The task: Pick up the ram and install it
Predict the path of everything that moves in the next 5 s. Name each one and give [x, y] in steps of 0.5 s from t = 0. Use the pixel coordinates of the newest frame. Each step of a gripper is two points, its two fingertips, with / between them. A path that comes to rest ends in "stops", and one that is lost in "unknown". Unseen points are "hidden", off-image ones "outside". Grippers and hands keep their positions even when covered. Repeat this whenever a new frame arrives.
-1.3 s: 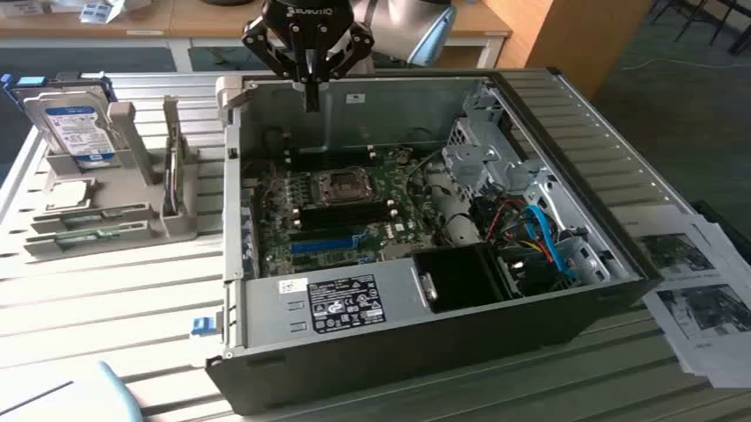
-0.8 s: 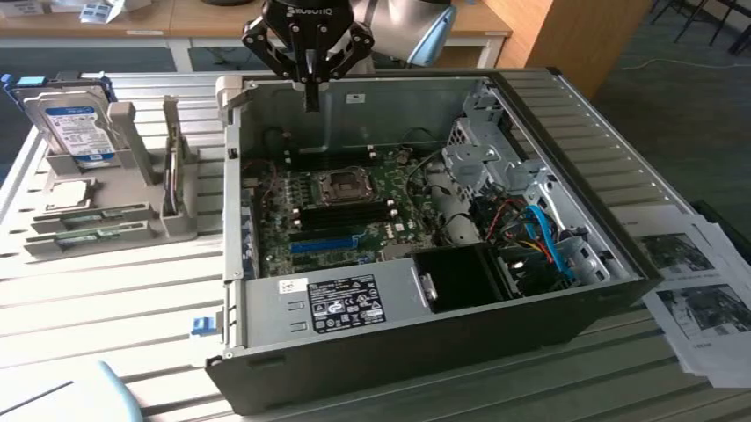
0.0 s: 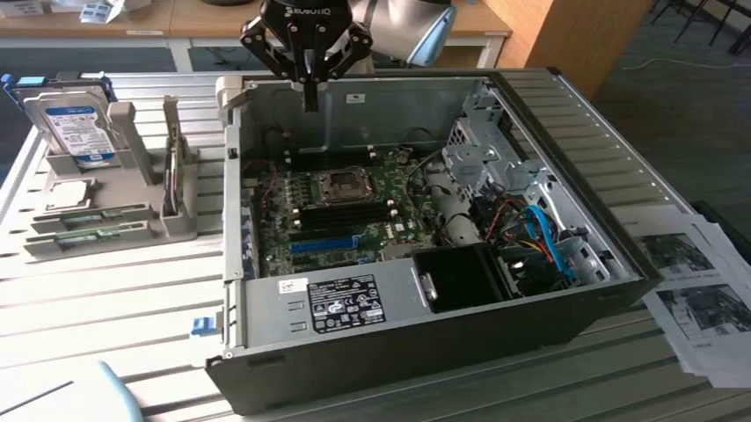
black Robotiq gripper: [309, 111]/[315, 111] [302, 112]/[308, 112] [295, 112]/[301, 112] [288, 112]/[294, 112] [281, 113]/[287, 113] [272, 113]/[278, 113] [263, 114]/[269, 114] [251, 114]/[257, 114] [239, 115]/[245, 115] [228, 116]/[234, 116] [214, 116]/[220, 116]

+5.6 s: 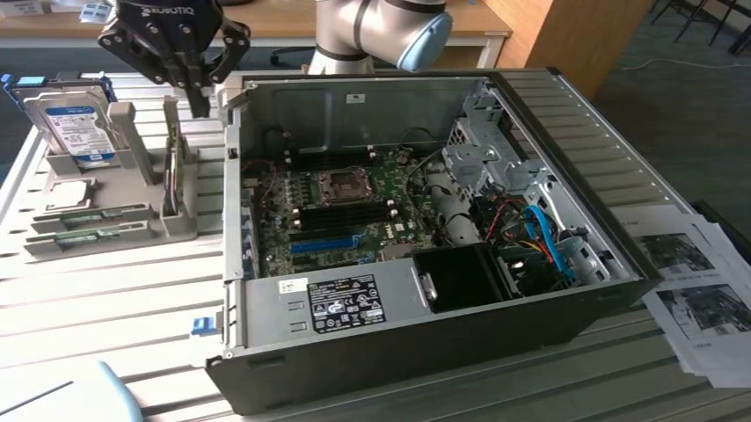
black Robotiq gripper: [198, 117]/[204, 117] [184, 118]/[190, 118] [171, 118]/[177, 118] [158, 119]/[164, 119] [144, 120]/[150, 120] [131, 120]/[137, 120] [118, 121]/[124, 121] [105, 122]/[111, 122] [92, 123]/[98, 123] [76, 124]/[82, 124] [61, 125]/[67, 125]

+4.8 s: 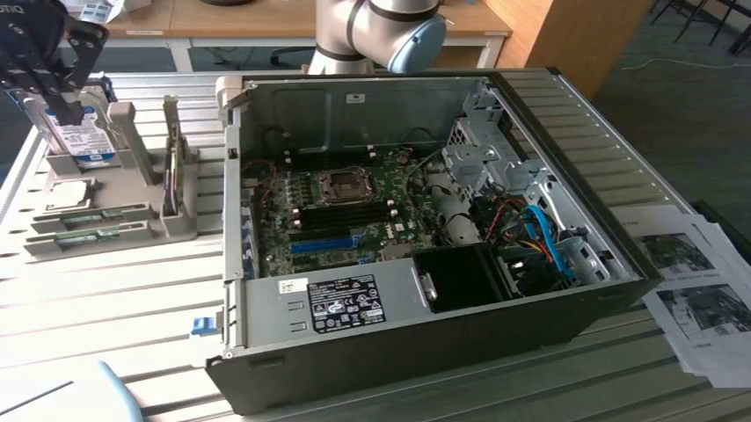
black Robotiq gripper: [67, 124]/[73, 124] [53, 125]/[59, 125] [43, 126]/[49, 126] [38, 126]/[44, 126] [33, 126]/[39, 126] [29, 127]/[35, 127] [29, 126]/[34, 126] [28, 126]/[34, 126] [27, 125]/[33, 125] [31, 123]/[37, 123] [35, 118]/[41, 118]

